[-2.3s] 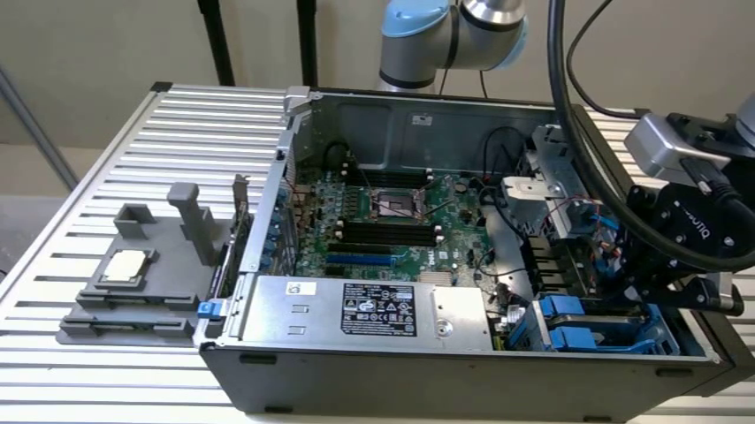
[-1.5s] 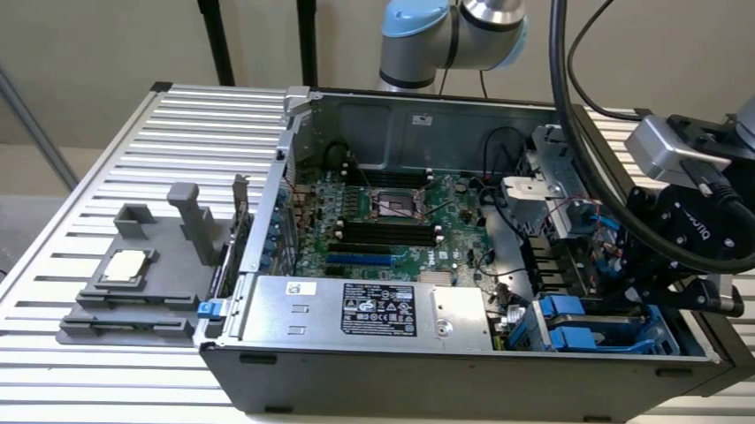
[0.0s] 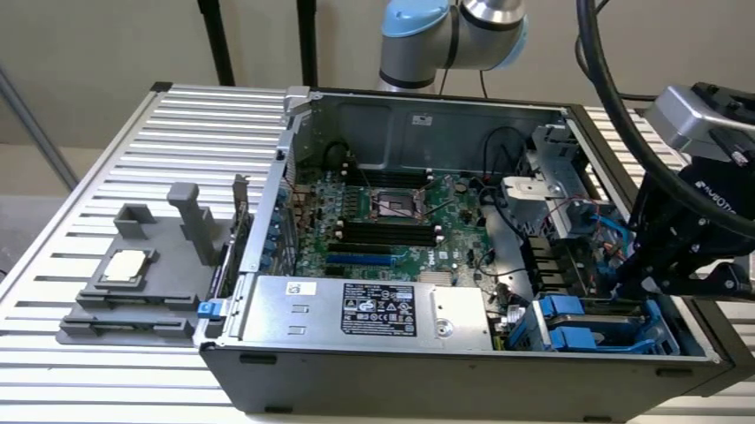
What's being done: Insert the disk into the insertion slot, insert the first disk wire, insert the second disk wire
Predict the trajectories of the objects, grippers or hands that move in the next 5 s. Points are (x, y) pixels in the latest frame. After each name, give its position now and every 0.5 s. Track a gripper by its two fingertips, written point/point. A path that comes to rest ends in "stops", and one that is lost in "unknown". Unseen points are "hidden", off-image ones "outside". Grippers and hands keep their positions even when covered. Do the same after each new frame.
gripper: (626, 284)/(632, 298) (619, 279)/(626, 293) (615, 271)/(621, 285) (595, 270)/(601, 284) (595, 270)/(601, 284) (595, 270)/(601, 284) (595, 267)/(601, 281) (605, 267)/(611, 281) (603, 269)/(609, 283) (605, 270)/(611, 285) (606, 269)/(616, 290)

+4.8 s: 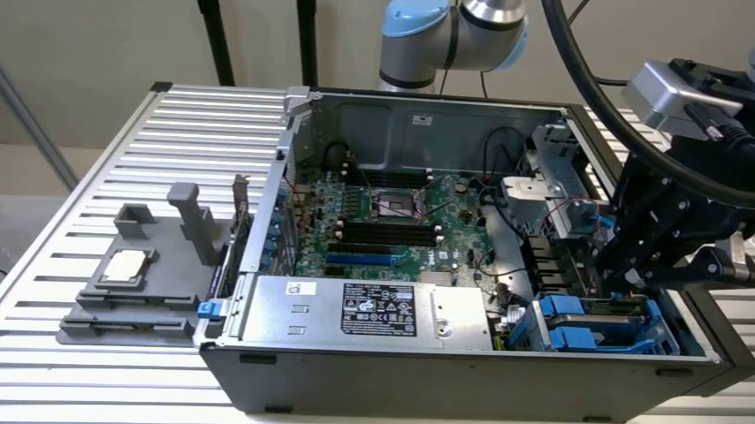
gripper: (605, 268)/(615, 289) (606, 270)/(615, 291) (607, 275)/(612, 287) (608, 279)/(610, 285) (607, 280)/(609, 285) (606, 285)/(608, 291) (604, 290)/(607, 296) stops

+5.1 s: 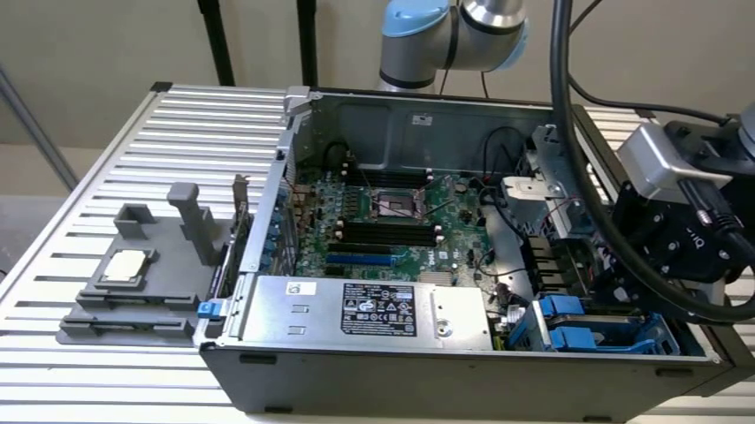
gripper: (601, 294)/(604, 300) (601, 294)/(603, 300) (602, 295)/(604, 301) (601, 296)/(603, 302) (601, 296)/(603, 302) (601, 296)/(603, 302) (600, 296)/(602, 302) (598, 298)/(600, 304) (599, 291)/(604, 305) (602, 287)/(608, 301) (588, 285)/(593, 300)

